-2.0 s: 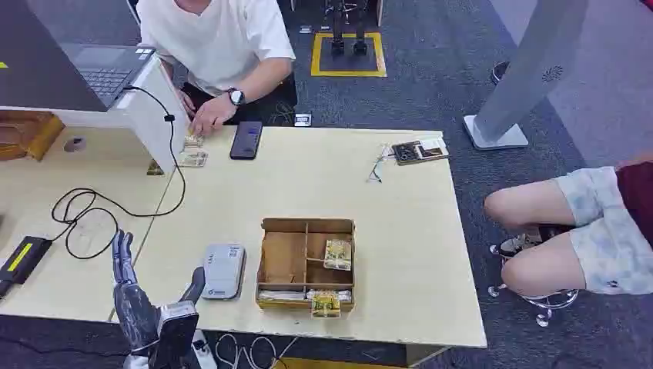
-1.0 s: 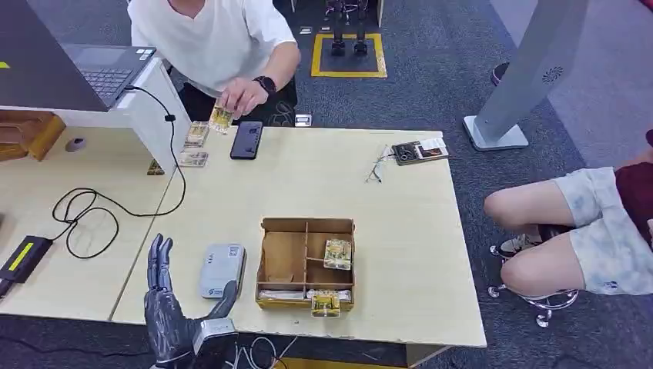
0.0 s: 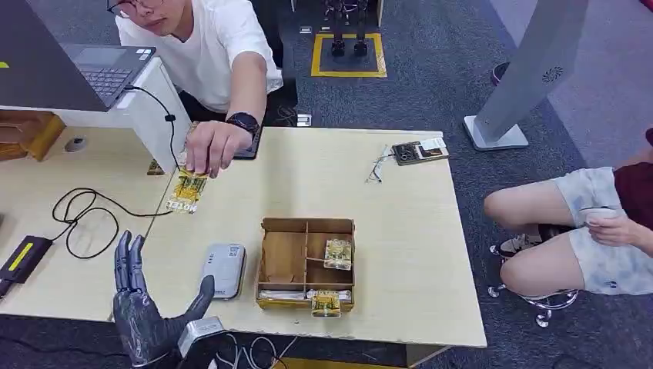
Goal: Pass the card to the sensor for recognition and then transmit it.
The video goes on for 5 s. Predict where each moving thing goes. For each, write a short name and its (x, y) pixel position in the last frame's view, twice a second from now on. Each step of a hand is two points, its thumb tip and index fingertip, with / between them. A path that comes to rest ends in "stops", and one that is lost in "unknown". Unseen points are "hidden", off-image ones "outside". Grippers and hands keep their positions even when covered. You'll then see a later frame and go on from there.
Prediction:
yellow hotel card: (188, 191) (189, 216) (177, 213) (166, 212) (159, 215) (157, 225) (157, 237) (165, 256) (179, 280) (185, 286) (189, 288)
white handheld device: (600, 215) (572, 205) (570, 202) (571, 204) (574, 211) (583, 230) (594, 252) (596, 264) (590, 268) (586, 266) (582, 262)
robot hand: (209, 276)/(140, 235) (178, 242)/(127, 197) (169, 233)/(146, 207) (162, 228)/(157, 214) (156, 227)/(155, 218) (151, 237)/(148, 231) (146, 250)/(140, 247) (152, 269)/(146, 265) (166, 291)/(161, 285) (173, 298)/(168, 292) (179, 301)/(173, 294)
human hand with wristwatch on the left: (188, 163)/(190, 173) (187, 188)/(188, 198) (178, 189)/(178, 198) (196, 184)/(196, 193) (256, 169)/(255, 177) (275, 161)/(274, 169) (283, 154)/(285, 162) (287, 151)/(289, 159) stops
human hand on the right: (592, 219)/(589, 225) (564, 208)/(561, 215) (564, 206)/(559, 213) (569, 206)/(559, 214) (579, 208)/(562, 220) (587, 225)/(573, 239) (593, 245)/(586, 261) (592, 257)/(588, 273) (586, 262)/(583, 277) (581, 260)/(578, 275) (577, 255)/(573, 270)

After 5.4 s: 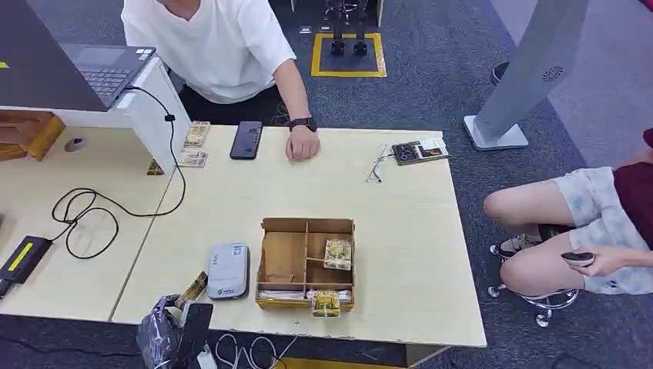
yellow hotel card: (193, 289) (196, 288) (167, 291) (152, 294) (138, 277) (130, 233) (164, 212) (163, 207) (197, 210) (231, 213) hidden
white handheld device: (578, 259) (563, 256) (562, 269) (565, 267) (584, 239) (584, 209) (560, 190) (541, 192) (532, 187) (523, 182) (525, 200)
robot hand: (184, 303)/(178, 297) (188, 302)/(181, 296) (158, 306)/(152, 300) (143, 309)/(136, 304) (130, 293)/(122, 287) (119, 250)/(115, 243) (151, 224)/(153, 218) (164, 210)/(163, 202) (193, 214)/(192, 206) (221, 218)/(221, 210) (214, 224)/(214, 215)
human hand with wristwatch on the left: (288, 151)/(290, 160) (288, 151)/(290, 159) (287, 151)/(290, 160) (287, 151)/(290, 159) (287, 151)/(290, 159) (287, 151)/(290, 161) (279, 162)/(282, 172) (248, 199)/(254, 211) (239, 210)/(246, 224) (231, 221)/(239, 236) (235, 218)/(241, 234)
human hand on the right: (573, 252)/(569, 266) (569, 247)/(555, 263) (559, 262)/(559, 278) (560, 260)/(560, 276) (579, 231)/(575, 246) (581, 211)/(573, 219) (558, 193)/(549, 201) (541, 192)/(533, 200) (534, 186)/(525, 193) (527, 180)/(516, 186) (530, 198)/(519, 205)

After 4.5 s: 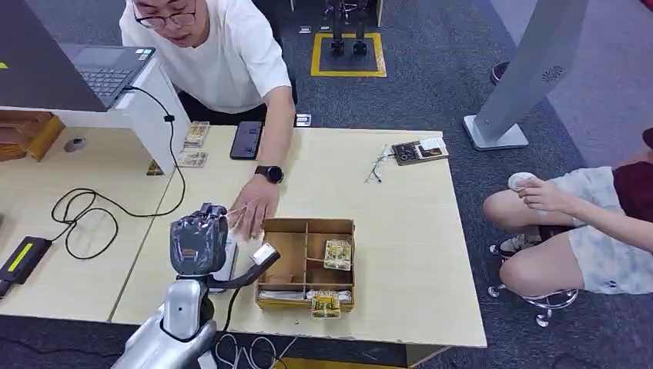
yellow hotel card: (231, 213) hidden hidden hidden hidden (212, 245) (219, 243) (221, 242) (213, 228) (191, 204) (184, 205)
gray card reader: (217, 265) (216, 265) (215, 265) (214, 262) (214, 254) (214, 249) stops
white handheld device: (523, 182) (525, 200) (526, 219) (527, 229) (527, 228) (526, 229) (523, 230) (538, 224) (559, 213) (550, 206) (540, 198)
robot hand: (221, 218)/(221, 210) (214, 224)/(214, 215) (206, 229)/(206, 221) (200, 237)/(200, 229) (199, 248)/(198, 240) (202, 254)/(201, 246) (209, 252)/(209, 244) (210, 251)/(211, 243) (199, 239)/(200, 230) (174, 219)/(175, 210) (168, 219)/(169, 210)
human hand with wristwatch on the left: (231, 221)/(239, 236) (235, 218)/(241, 234) (240, 216)/(243, 232) (239, 214)/(241, 228) (230, 214)/(235, 223) (225, 214)/(231, 221) (232, 211)/(238, 218) (236, 201)/(244, 210) (230, 179)/(237, 197) (219, 156)/(221, 180) (204, 166)/(206, 185)
human hand on the right: (527, 180)/(516, 186) (530, 198)/(519, 205) (533, 216)/(522, 225) (534, 225)/(523, 236) (533, 223)/(521, 234) (531, 223)/(518, 234) (529, 225)/(517, 236) (542, 222)/(530, 233) (559, 216)/(549, 224) (550, 208)/(542, 217) (540, 199)/(531, 208)

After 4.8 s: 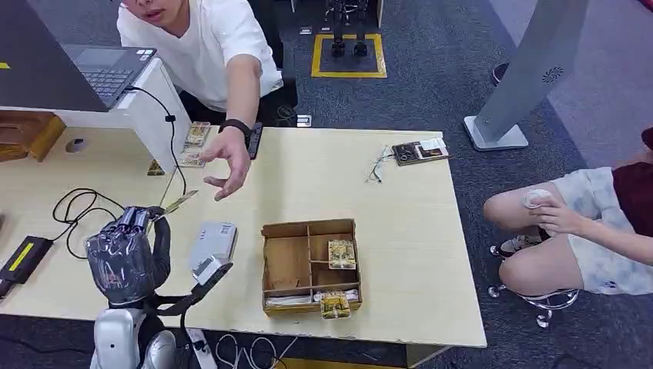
yellow hotel card: (175, 205) (196, 204) (215, 205) (208, 169) (195, 133) stops
white handheld device: (539, 200) (542, 195) (546, 192) (582, 204) (625, 211) (641, 206) (637, 197) (629, 188) (621, 187) (612, 187) (604, 187)
robot hand: (160, 218)/(161, 210) (179, 219)/(180, 211) (203, 222)/(198, 206) (213, 229)/(180, 191) (210, 247)/(156, 203) (229, 279)/(180, 237) (264, 306)/(237, 264) (295, 325)/(283, 283) (307, 336)/(305, 294) (314, 347)/(322, 304) (321, 357)/(338, 314)
human hand with wristwatch on the left: (201, 158)/(205, 180) (209, 178)/(206, 192) (220, 193)/(213, 200) (212, 155)/(211, 162) (196, 121)/(200, 130) (195, 125)/(198, 136) (184, 97)/(187, 107) (165, 25)/(170, 29) (172, 39)/(176, 43) (186, 74)/(189, 81) (199, 108)/(202, 118)
human hand on the right: (540, 201)/(530, 210) (541, 197)/(532, 205) (543, 195)/(535, 203) (580, 206)/(568, 214) (626, 212)/(610, 220) (642, 209)/(625, 215) (639, 201)/(622, 206) (629, 192)/(615, 194) (621, 188)/(607, 188) (613, 186)/(599, 184) (606, 183)/(590, 180)

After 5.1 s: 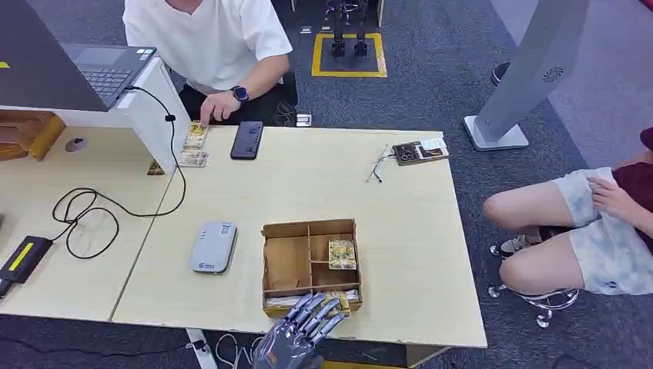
yellow hotel card: (335, 305) (335, 305) (335, 305) (335, 305) (335, 305) (335, 305) hidden hidden hidden hidden (259, 230)
white handheld device: (602, 187) (601, 187) (600, 184) (592, 174) (588, 171) (592, 170) (593, 170) (586, 170) (569, 170) (553, 169) (543, 169)
robot hand: (322, 359)/(342, 316) (317, 350)/(334, 305) (313, 342)/(328, 295) (317, 336)/(330, 287) (329, 324)/(342, 274) (336, 320)/(347, 287) (340, 315)/(347, 307) (329, 305)/(334, 297) (301, 279)/(305, 271) (274, 253)/(277, 246) (257, 237)/(259, 230)
human hand with wristwatch on the left: (202, 115)/(204, 125) (202, 115)/(205, 125) (202, 115)/(205, 125) (210, 122)/(213, 132) (260, 163)/(267, 171) (297, 194)/(310, 201) (297, 194)/(309, 200) (290, 196)/(300, 202) (272, 202)/(279, 209) (253, 208)/(257, 215) (242, 212)/(244, 219)
human hand on the right: (604, 182)/(589, 179) (603, 182)/(588, 179) (601, 181)/(585, 178) (594, 174)/(577, 170) (591, 171)/(575, 169) (595, 171)/(579, 169) (597, 170)/(581, 169) (590, 170)/(574, 169) (573, 170)/(557, 170) (556, 170)/(540, 171) (546, 170)/(530, 171)

